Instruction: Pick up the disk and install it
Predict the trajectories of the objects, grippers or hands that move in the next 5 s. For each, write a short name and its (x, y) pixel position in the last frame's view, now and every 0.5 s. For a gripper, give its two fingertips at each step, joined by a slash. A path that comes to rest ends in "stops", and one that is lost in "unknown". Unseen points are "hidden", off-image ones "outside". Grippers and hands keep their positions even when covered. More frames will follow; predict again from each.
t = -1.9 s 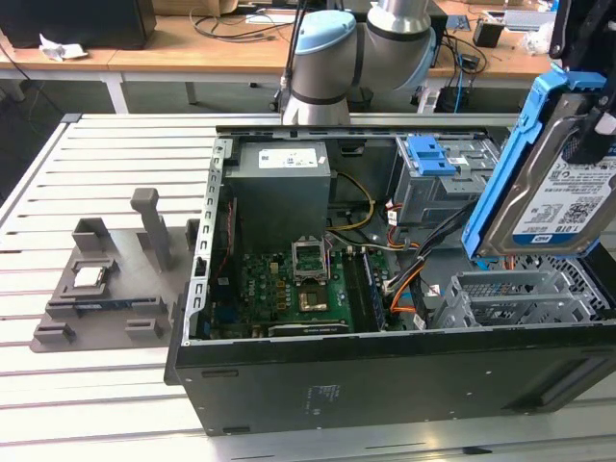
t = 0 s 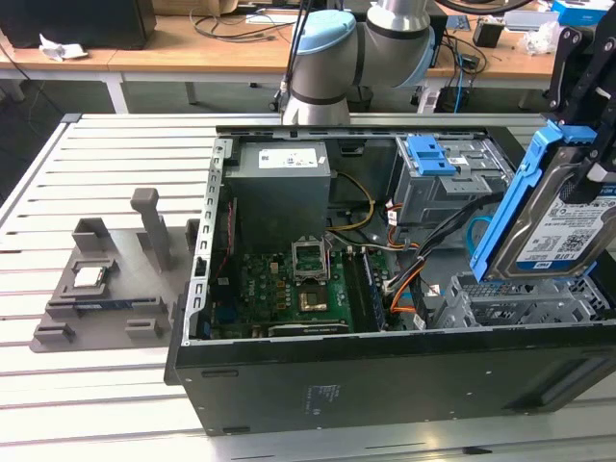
hard disk in blue caddy: (566, 206) (561, 209) (557, 213) (552, 216) (548, 222) (543, 230) (538, 237) (533, 244) (529, 251) (525, 258) (521, 264)
gripper: (564, 178)/(583, 199) (564, 178)/(583, 199) (559, 182)/(577, 203) (552, 186)/(569, 207) (545, 194)/(562, 215) (541, 201)/(557, 221) (534, 211)/(549, 232) (530, 217)/(545, 237) (525, 225)/(539, 245) (520, 232)/(533, 253) (516, 238)/(529, 259)

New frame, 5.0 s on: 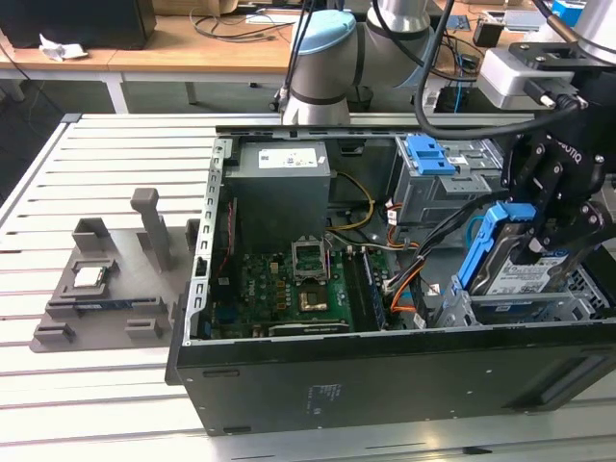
hard disk in blue caddy: (521, 264) (502, 300) (495, 315) stops
gripper: (516, 238)/(529, 259) (515, 240)/(528, 260) (513, 237)/(530, 263) (517, 244)/(524, 256) (521, 250)/(521, 250) (521, 249)/(521, 250) (515, 241)/(527, 260) (521, 237)/(537, 262) (546, 228)/(563, 251) (540, 219)/(556, 240) (536, 220)/(551, 241)

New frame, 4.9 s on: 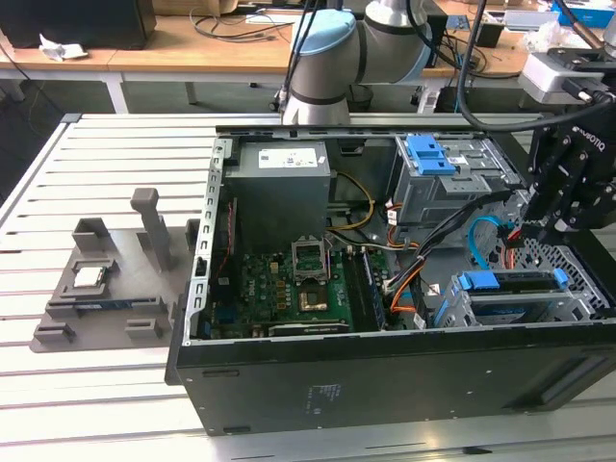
red and black power cable: (517, 244) (517, 244) (517, 245) (517, 246) (517, 246) (518, 248) (520, 252) (523, 256) stops
gripper: (537, 219)/(552, 240) (534, 224)/(549, 244) (534, 224)/(549, 245) (536, 229)/(545, 241) (539, 233)/(542, 237) (538, 236)/(541, 241) (544, 247)/(547, 252) (548, 257)/(552, 262) (543, 261)/(547, 266) stops

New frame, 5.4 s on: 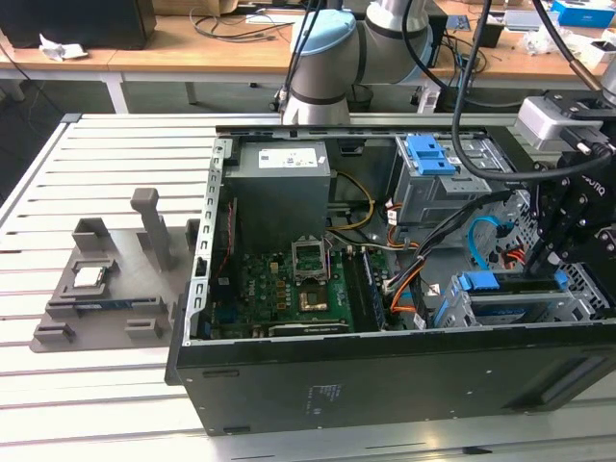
gripper: (542, 266)/(545, 271) (540, 264)/(543, 269) (539, 265)/(543, 270) (539, 267)/(543, 272) (539, 268)/(542, 273) (538, 268)/(542, 273) (540, 262)/(547, 272) (554, 253)/(555, 254) (568, 236)/(568, 236) stops

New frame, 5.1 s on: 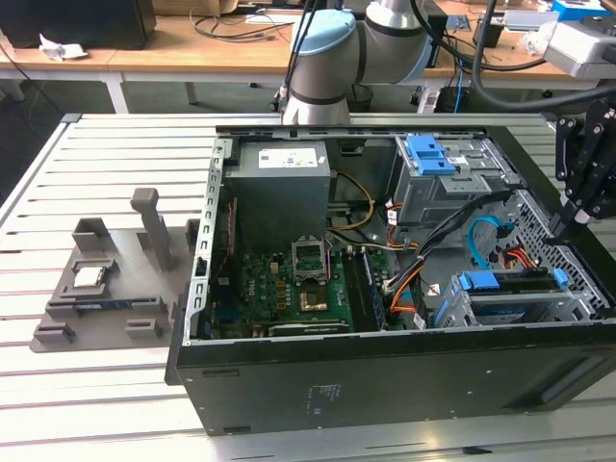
gripper: (570, 234)/(570, 234) (570, 234)/(570, 234) (563, 225)/(578, 243) (550, 223)/(570, 245) (533, 220)/(551, 242) (521, 217)/(538, 240) (514, 215)/(530, 238) (510, 220)/(526, 243) (505, 221)/(522, 244) (505, 222)/(522, 244) (508, 227)/(518, 240)

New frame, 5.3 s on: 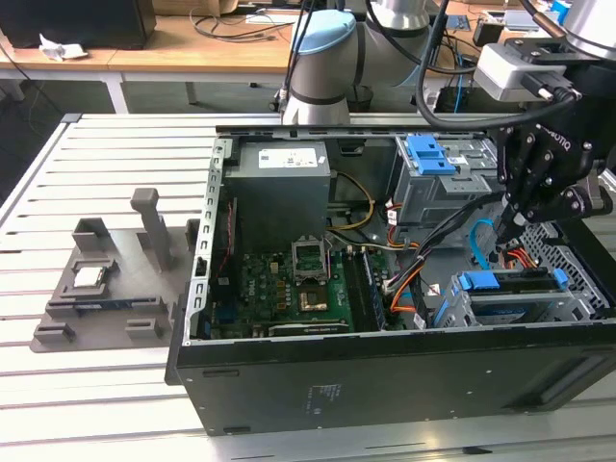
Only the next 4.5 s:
blue SATA data cable: (486, 240) (489, 244) (493, 247) (496, 251) (498, 253) stops
gripper: (512, 233)/(513, 234) (513, 234)/(513, 234) (522, 250)/(522, 250) (528, 265)/(528, 265) (533, 269)/(534, 269) (534, 273)/(534, 273) (535, 276)/(535, 276) stops

